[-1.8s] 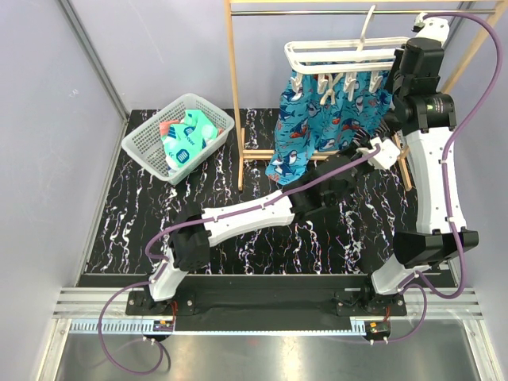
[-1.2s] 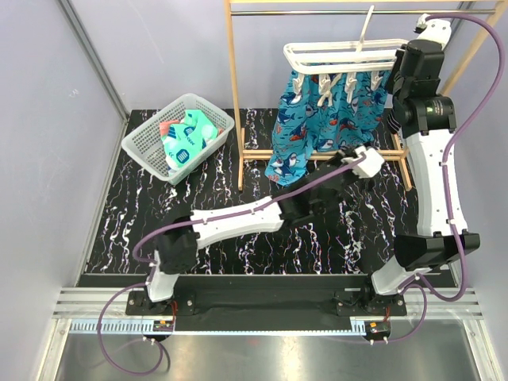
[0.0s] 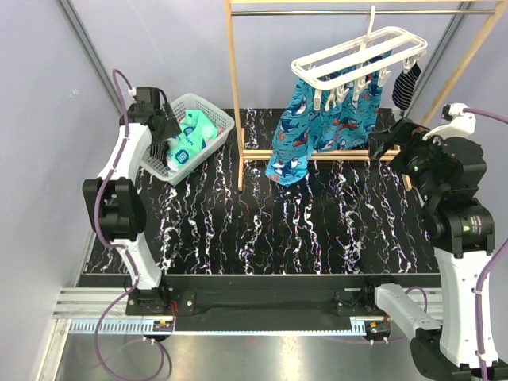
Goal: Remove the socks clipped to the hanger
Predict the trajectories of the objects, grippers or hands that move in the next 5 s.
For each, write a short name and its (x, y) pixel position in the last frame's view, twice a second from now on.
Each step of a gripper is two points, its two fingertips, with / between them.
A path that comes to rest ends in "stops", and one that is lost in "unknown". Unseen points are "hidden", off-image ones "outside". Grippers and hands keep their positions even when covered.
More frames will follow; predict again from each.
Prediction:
black striped sock: (406, 86) (404, 85) (404, 89) (406, 93) (405, 96) (399, 104) (383, 116) (377, 120) (377, 121) (375, 123) (379, 124)
blue shark-print shorts: (322, 118) (322, 118) (323, 118) (323, 118) (323, 118) (325, 118) (332, 117) (335, 114) stops
robot's left gripper: (157, 141)/(176, 133) (200, 140)/(223, 139) (222, 157)/(241, 158) (227, 155)/(245, 158) (228, 156)/(246, 160) (251, 160)/(269, 166) (315, 132)/(336, 145) (347, 121)/(369, 137) (368, 134)/(369, 135) (361, 140)/(361, 140) (361, 139)/(361, 139)
robot's right gripper: (371, 134)/(401, 143) (392, 121)/(421, 136) (399, 108)/(428, 115) (400, 94)/(428, 95) (403, 89)/(412, 88) (405, 91)/(405, 91) (386, 104)/(386, 104) (376, 112)/(376, 112) (374, 113)/(374, 113) (374, 115)/(374, 115) (399, 97)/(414, 114)

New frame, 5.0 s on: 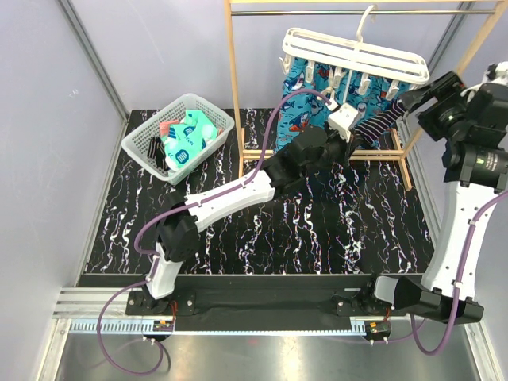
black striped sock: (379, 124) (383, 124) (385, 124) (387, 124) (388, 125) (384, 131) (376, 143) (347, 152) (259, 127) (187, 144) (186, 139)
robot's left gripper: (361, 139)/(361, 139) (362, 142)/(362, 142) (365, 140)/(365, 140) (366, 141)/(366, 141) (368, 143)/(368, 143) (368, 144)/(368, 144) (369, 144)/(369, 144) (363, 147)/(363, 147) (250, 116)/(250, 116) (180, 137)/(180, 137) (163, 126)/(186, 116)
robot's right gripper: (403, 94)/(418, 112) (417, 87)/(431, 101) (413, 90)/(424, 101) (414, 84)/(424, 95) (415, 86)/(423, 95) (413, 88)/(421, 97) (416, 85)/(420, 90) (411, 82)/(422, 94) (396, 112)/(417, 131) (375, 129)/(396, 143) (372, 129)/(394, 143)

